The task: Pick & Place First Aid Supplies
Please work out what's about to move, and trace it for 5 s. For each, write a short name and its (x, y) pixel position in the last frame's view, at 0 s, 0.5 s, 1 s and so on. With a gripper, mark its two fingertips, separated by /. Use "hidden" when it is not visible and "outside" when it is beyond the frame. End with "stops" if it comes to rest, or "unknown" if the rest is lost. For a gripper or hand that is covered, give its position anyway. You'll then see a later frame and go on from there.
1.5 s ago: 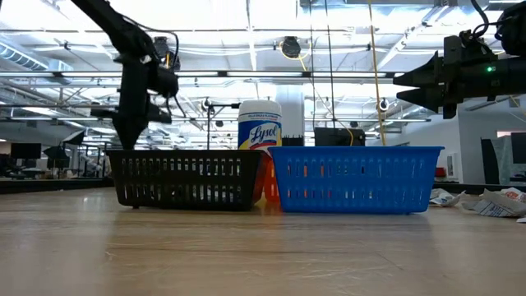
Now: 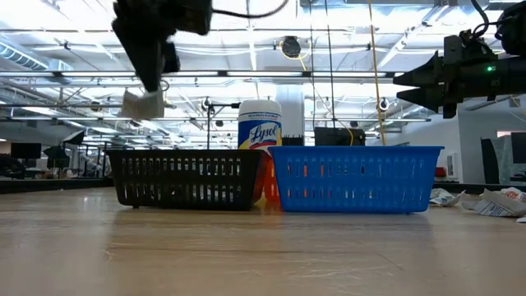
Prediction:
robot's left gripper: (160, 93)/(160, 93) (207, 126)/(207, 126) (218, 113)/(215, 103) (181, 71)/(183, 69) (146, 96)/(154, 94) (135, 101)/(144, 95) (135, 96)/(144, 88) stops
robot's right gripper: (394, 84)/(398, 96) (394, 84)/(398, 96) (394, 84)/(398, 96) (394, 84)/(398, 96) (394, 84)/(398, 96) (394, 84)/(398, 96) (394, 84)/(398, 96) (394, 84)/(398, 96) (394, 82)/(398, 94) (398, 70)/(400, 81) (421, 85)/(426, 97)

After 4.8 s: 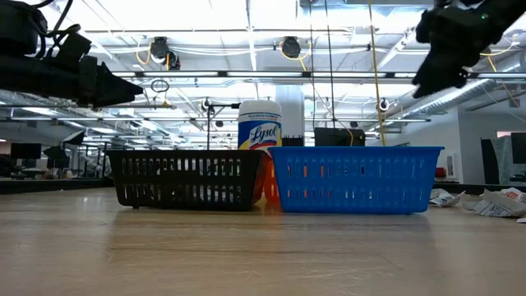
robot's right gripper: (410, 80)/(412, 92) (446, 66)/(441, 82) outside/(515, 69) outside outside outside outside outside (432, 20)/(432, 20) (339, 90)/(339, 90) (290, 125)/(290, 125)

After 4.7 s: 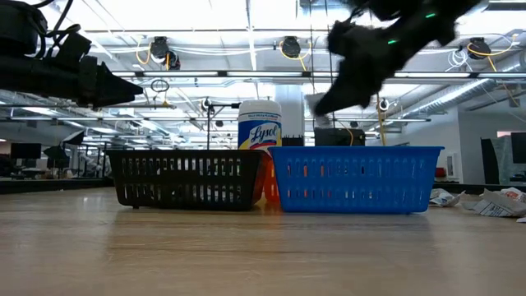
robot's right gripper: (310, 109)/(310, 109) (289, 135)/(289, 135) (292, 167)/(292, 167) (293, 163)/(295, 167) (318, 133)/(331, 139) (381, 106)/(401, 110) outside outside outside outside outside

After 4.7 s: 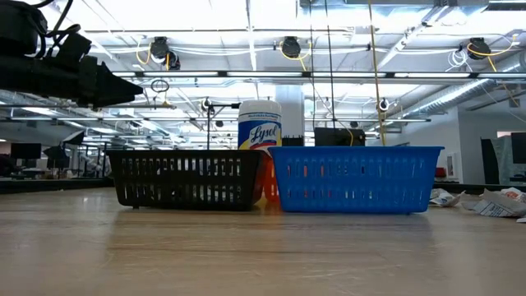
white first aid packet: hidden hidden hidden (457, 145) (419, 144) hidden hidden hidden hidden hidden hidden
robot's right gripper: outside outside outside (520, 135)/(520, 135) (412, 150)/(412, 150) (332, 124)/(332, 124) (304, 151)/(304, 151) (295, 167)/(300, 168) (312, 144)/(319, 146) (374, 120)/(371, 125) (498, 107)/(483, 114)

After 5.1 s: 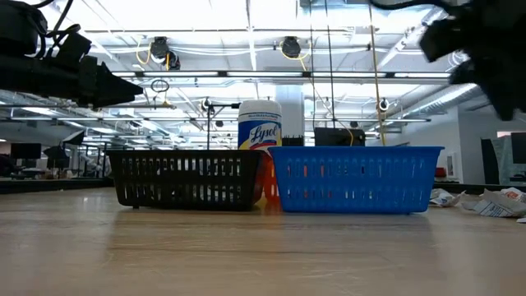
white first aid packet: hidden hidden hidden hidden hidden (417, 108) (349, 112) hidden hidden hidden hidden
robot's right gripper: (524, 107)/(506, 114) outside outside outside outside (429, 111)/(429, 111) (330, 119)/(330, 119) (305, 144)/(305, 144) (292, 173)/(292, 173) (287, 169)/(292, 170) (288, 133)/(307, 136)

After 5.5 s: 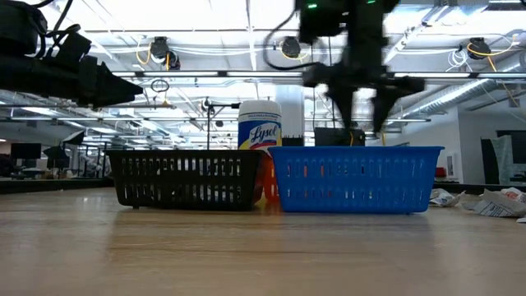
white packet with red print: (511, 197) (511, 197) (502, 193) (492, 189) (476, 177) (405, 144) (321, 140) (301, 149) hidden hidden hidden
robot's right gripper: (352, 136)/(375, 136) (441, 150)/(470, 147) (486, 176)/(520, 171) (488, 192)/(511, 189) (463, 171)/(464, 171) (395, 144)/(395, 144) (310, 126)/(310, 126) (295, 161)/(295, 161) (290, 177)/(291, 177) (290, 141)/(301, 144) (339, 143)/(349, 145)

